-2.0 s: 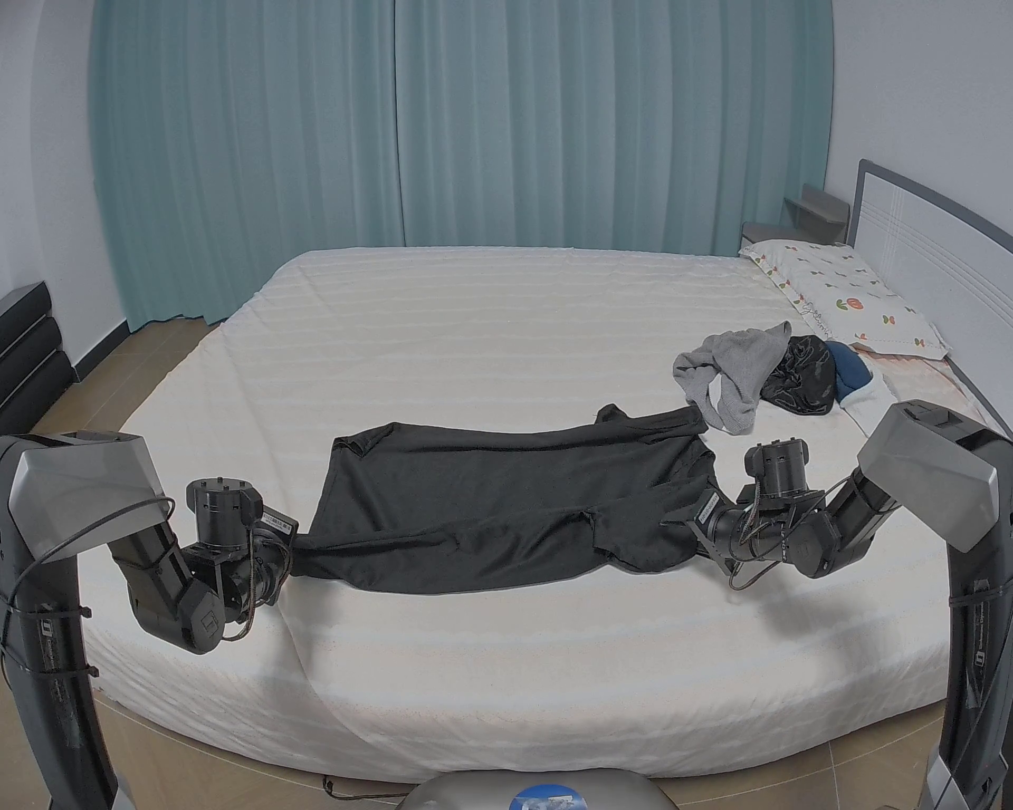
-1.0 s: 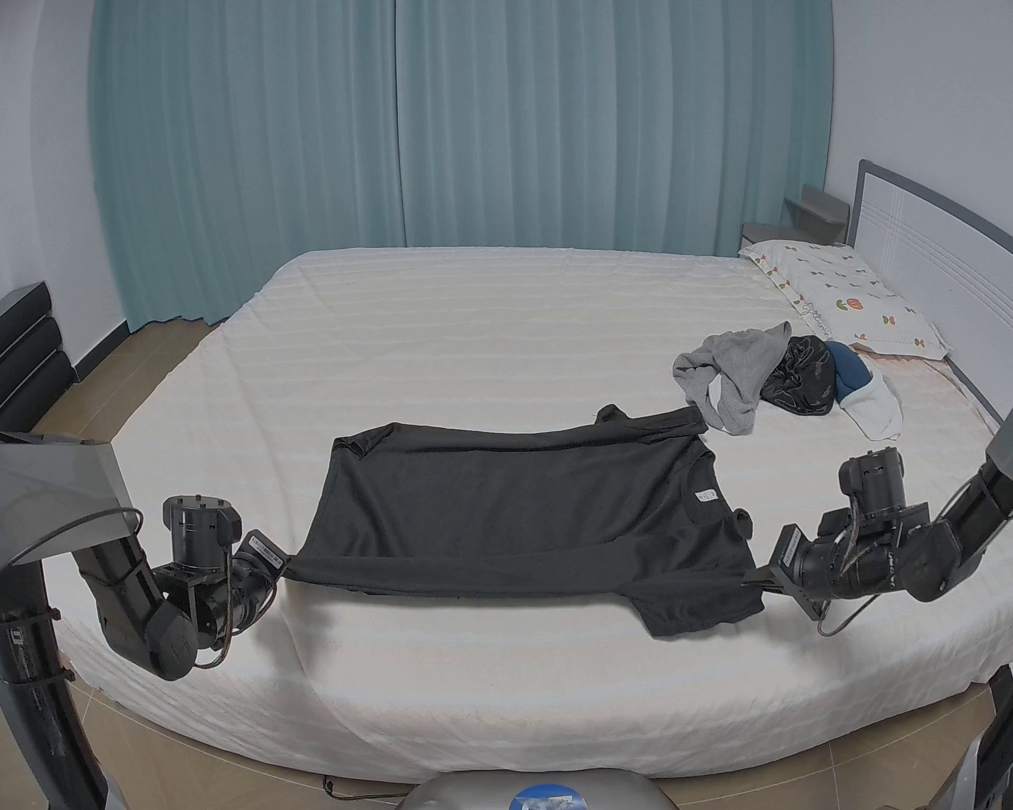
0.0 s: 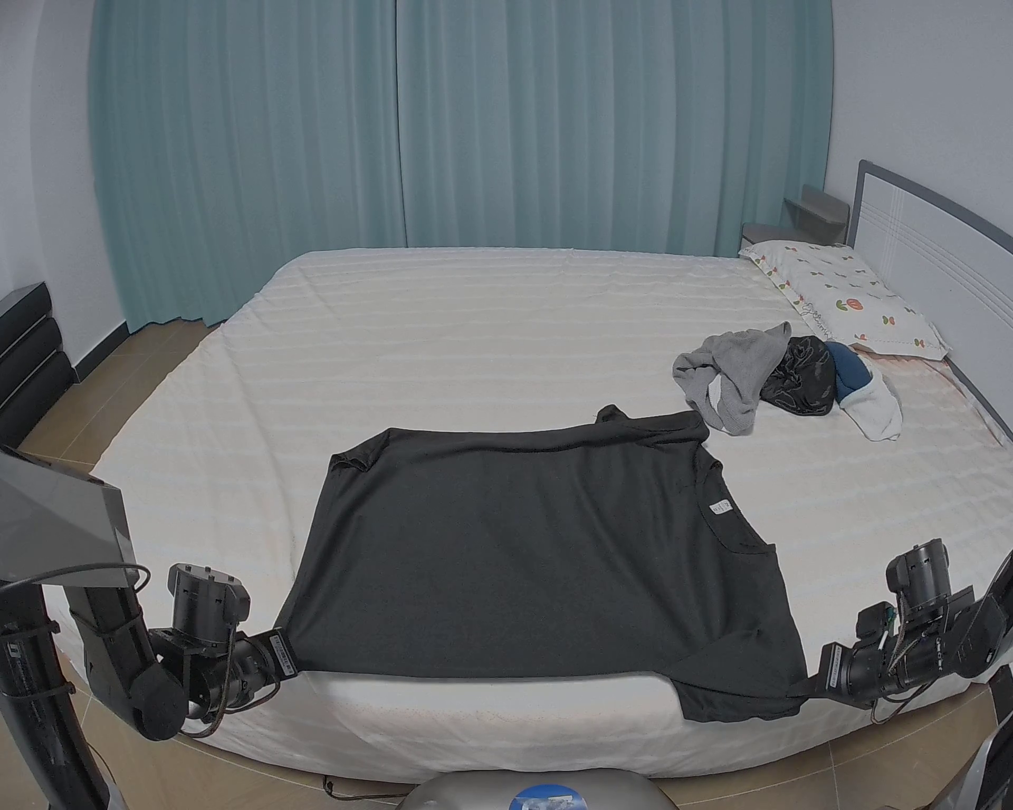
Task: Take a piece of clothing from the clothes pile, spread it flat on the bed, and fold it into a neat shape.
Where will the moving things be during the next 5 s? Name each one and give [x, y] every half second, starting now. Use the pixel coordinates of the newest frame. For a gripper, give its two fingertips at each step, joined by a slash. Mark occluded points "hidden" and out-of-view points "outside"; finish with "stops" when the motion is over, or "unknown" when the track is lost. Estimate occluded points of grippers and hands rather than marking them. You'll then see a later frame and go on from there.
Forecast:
black T-shirt: [546, 560] [545, 569] [544, 573] [545, 573] [548, 573] [548, 573] [548, 593] [548, 614] stops
robot's left gripper: [277, 652]/[281, 650] [279, 685]/[284, 685] [253, 693]/[323, 684] [250, 679]/[317, 662] [254, 668]/[317, 646] [252, 658]/[315, 634] [248, 636]/[305, 601] [254, 616]/[310, 579] [279, 531]/[331, 486] [330, 523]/[381, 482] [355, 501]/[363, 494]
robot's right gripper: [791, 690]/[794, 690] [784, 715]/[787, 716] [755, 652]/[802, 668] [757, 641]/[782, 650] [787, 670]/[789, 670] [771, 660]/[817, 671] [773, 571]/[815, 595] [771, 535]/[804, 574] [767, 537]/[798, 579] [763, 544]/[794, 586] [762, 549]/[792, 592]

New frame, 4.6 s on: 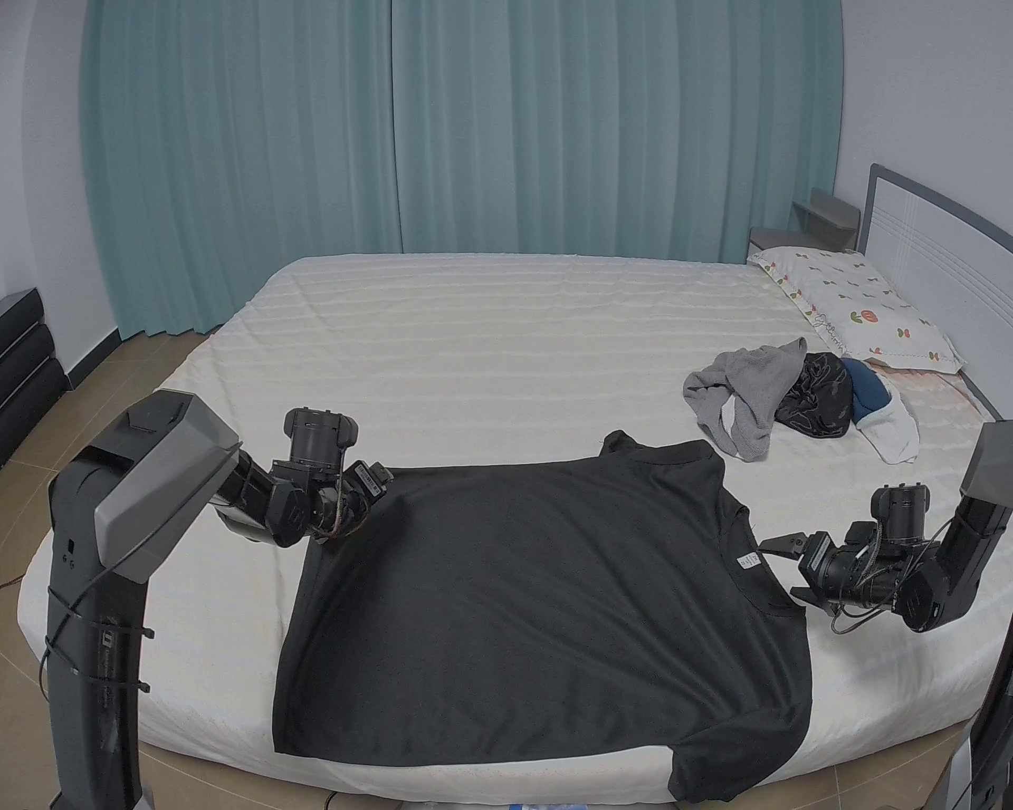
robot's left gripper: [336, 521]/[386, 480] [351, 490]/[354, 488] [317, 462]/[319, 459] [301, 486]/[334, 447] [280, 513]/[314, 462] [278, 577]/[307, 518] [274, 592]/[298, 529] stops
robot's right gripper: [762, 545]/[793, 588] [761, 549]/[792, 592] [757, 548]/[788, 590] [762, 520]/[791, 564] [736, 466]/[768, 510] [699, 432]/[733, 469] [688, 454]/[694, 459] [711, 443]/[712, 445] [718, 435]/[720, 437] [725, 427]/[727, 429] [719, 424]/[751, 457]

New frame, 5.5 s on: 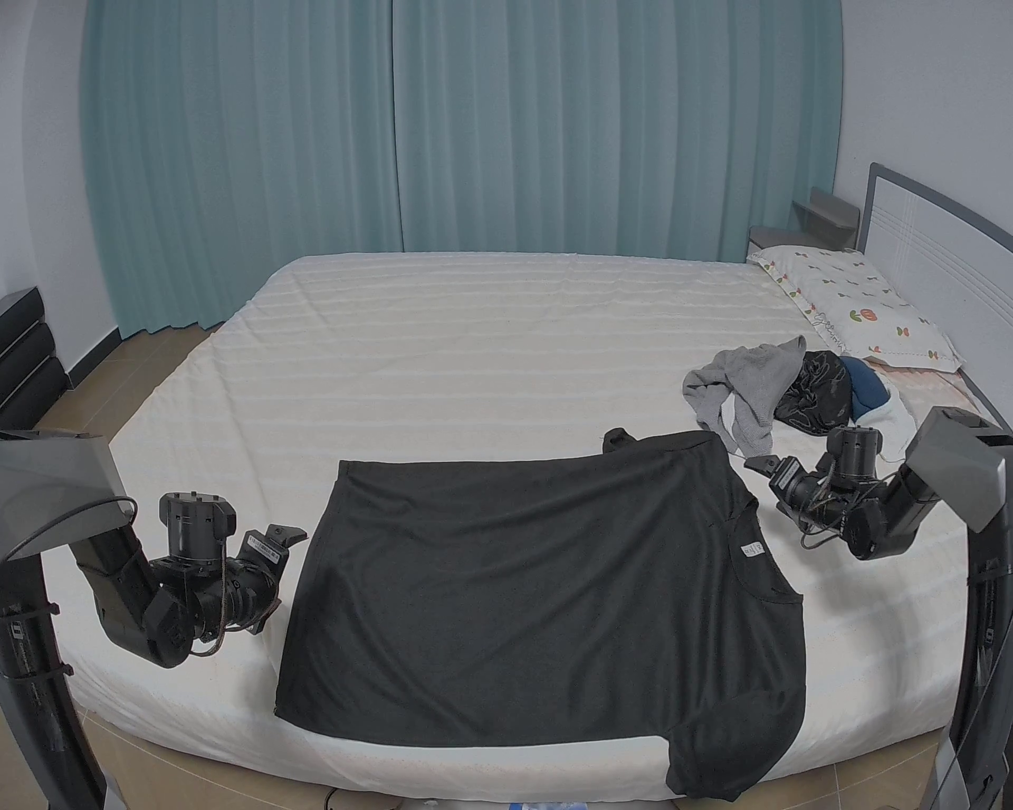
black T-shirt: [552, 600] [552, 570] [552, 562] [552, 562] [552, 562] [551, 562] [551, 562] [551, 560] stops
robot's left gripper: [279, 601]/[304, 538] [277, 642]/[319, 592] [289, 668]/[338, 623] [288, 682]/[339, 640] [306, 663]/[309, 661] [293, 673]/[296, 671] [290, 665]/[294, 663] [289, 663]/[293, 660] [288, 652]/[291, 649] stops
robot's right gripper: [749, 462]/[779, 503] [784, 506]/[803, 560] [790, 515]/[809, 570] [790, 518]/[810, 572] [790, 517]/[810, 572] [783, 547]/[811, 591] [768, 572]/[800, 612] [765, 588]/[784, 611] [777, 554]/[779, 556] [761, 544]/[766, 550] [763, 562]/[797, 597]

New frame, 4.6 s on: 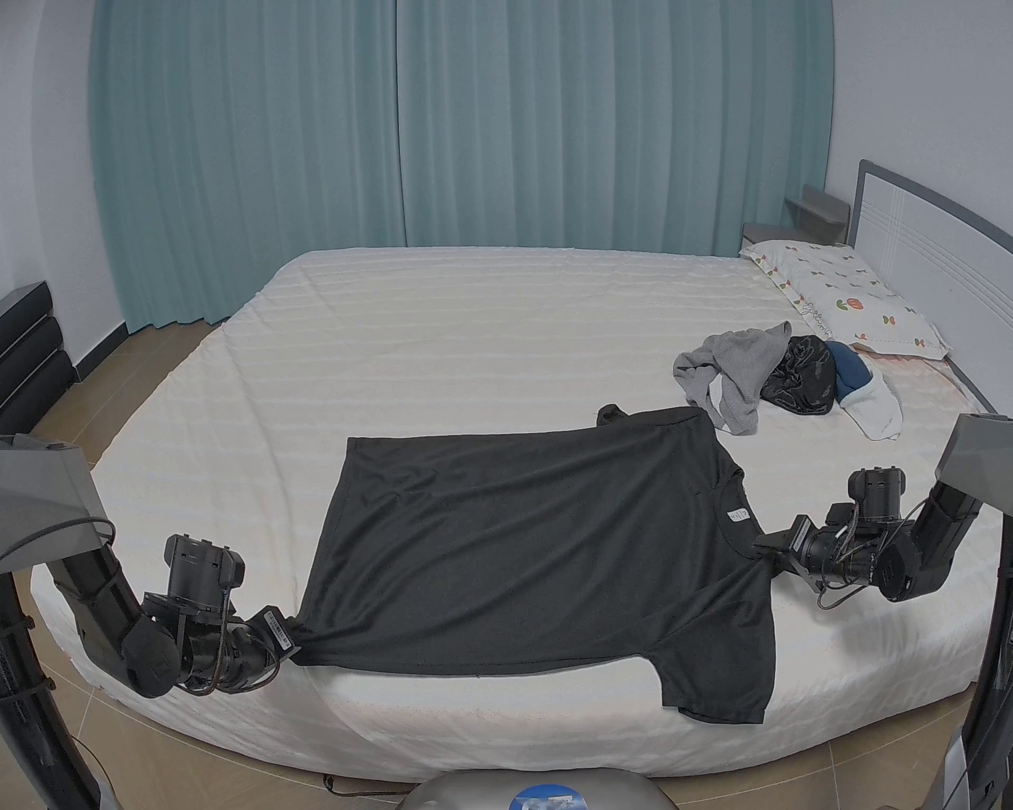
black T-shirt: [548, 554] [548, 554] [548, 554] [548, 554] [548, 554] [550, 556] [551, 563] [553, 573] [553, 584] [552, 597] [550, 611]
robot's left gripper: [289, 652]/[293, 650] [289, 654]/[293, 651] [290, 656]/[293, 653] [290, 657]/[293, 654] [290, 657]/[293, 655] [287, 658]/[290, 656] [281, 674]/[284, 672] [277, 687]/[281, 686] [284, 700]/[289, 699] [275, 718]/[279, 717] [263, 736]/[268, 737]
robot's right gripper: [758, 540]/[773, 558] [762, 583]/[797, 615] [751, 623]/[786, 650] [743, 620]/[774, 643] [766, 632]/[768, 633] [791, 636]/[793, 638] [801, 665]/[803, 666] [806, 690]/[808, 690] [815, 706]/[818, 706] [816, 725]/[819, 725] [823, 734]/[825, 733]

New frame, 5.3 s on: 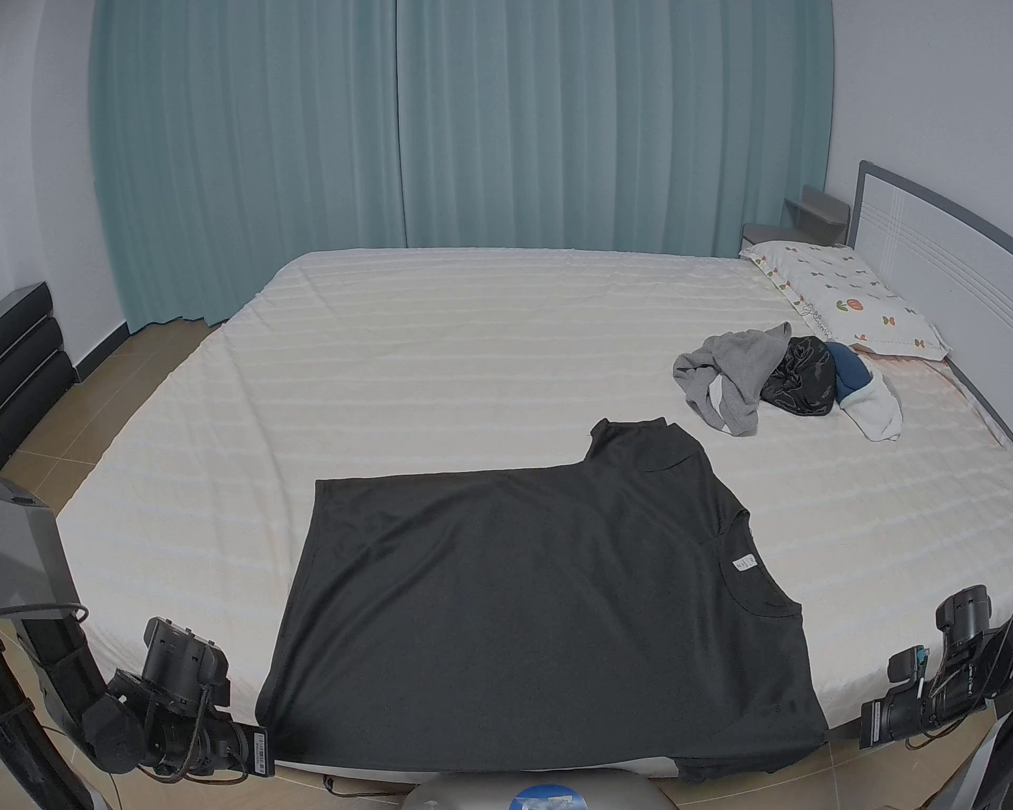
black T-shirt: [549, 619] [546, 607] [542, 586] [540, 573] [540, 572] [540, 571] [540, 570] [540, 570] [540, 573] [540, 581] [540, 589]
robot's left gripper: [258, 744]/[263, 745] [257, 706]/[261, 705] [269, 616]/[273, 614] [254, 621]/[258, 619] [256, 618]/[260, 617] [273, 601]/[277, 599] [290, 597]/[294, 595] [286, 610]/[316, 590] [262, 598]/[314, 550] [252, 587]/[300, 535] [263, 589]/[306, 532]
robot's right gripper: [826, 734]/[828, 733] [830, 709]/[832, 708] [827, 608]/[829, 609] [824, 595]/[826, 596] [826, 586]/[828, 586] [805, 564]/[807, 565] [784, 562]/[786, 563] [757, 566]/[779, 575] [761, 555]/[802, 582] [763, 560]/[800, 592] [758, 564]/[795, 595]

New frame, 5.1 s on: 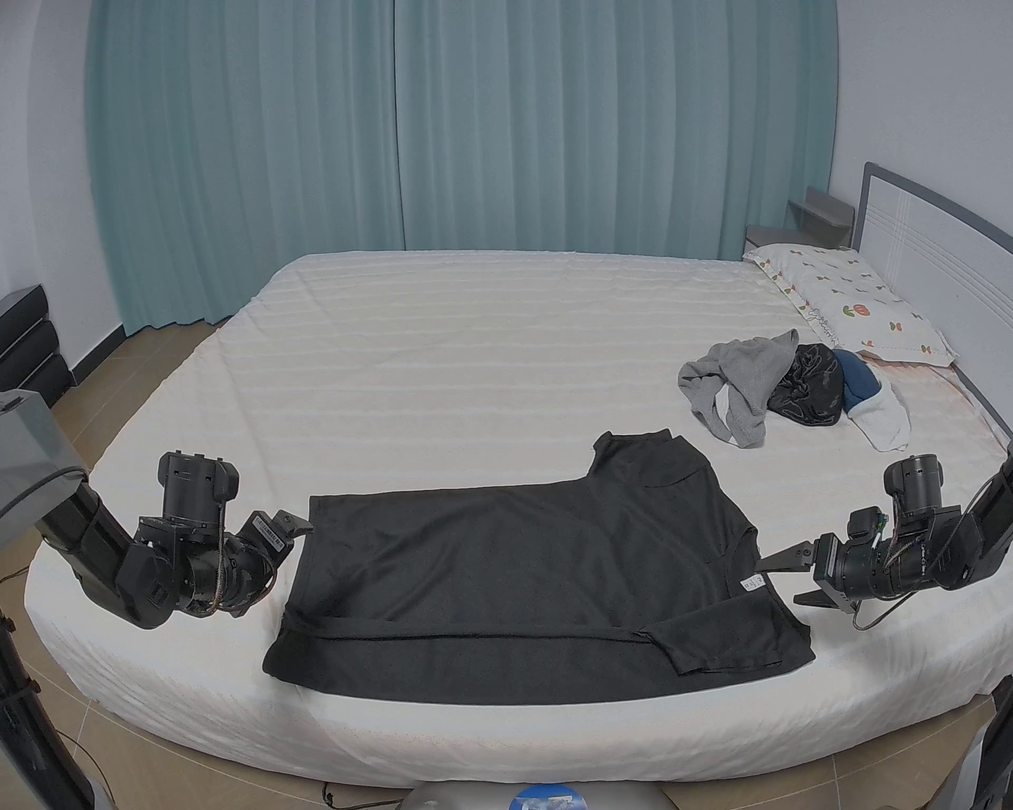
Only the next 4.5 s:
black T-shirt: [540, 590] [526, 591] stops
robot's left gripper: [264, 589]/[307, 532] [270, 615]/[321, 566] [261, 627]/[316, 584] [278, 604]/[281, 601] [273, 598]/[275, 595] [275, 599]/[277, 596] [276, 600]/[278, 598] [274, 603]/[277, 600] [264, 609]/[267, 606] [250, 617]/[253, 614]
robot's right gripper: [758, 566]/[795, 597] [757, 569]/[795, 599] [757, 570]/[794, 600] [755, 574]/[793, 603] [740, 559]/[778, 584] [707, 582]/[744, 598] [708, 596]/[746, 607] [738, 608]/[740, 609] [750, 584]/[752, 585] [783, 595]/[785, 595]

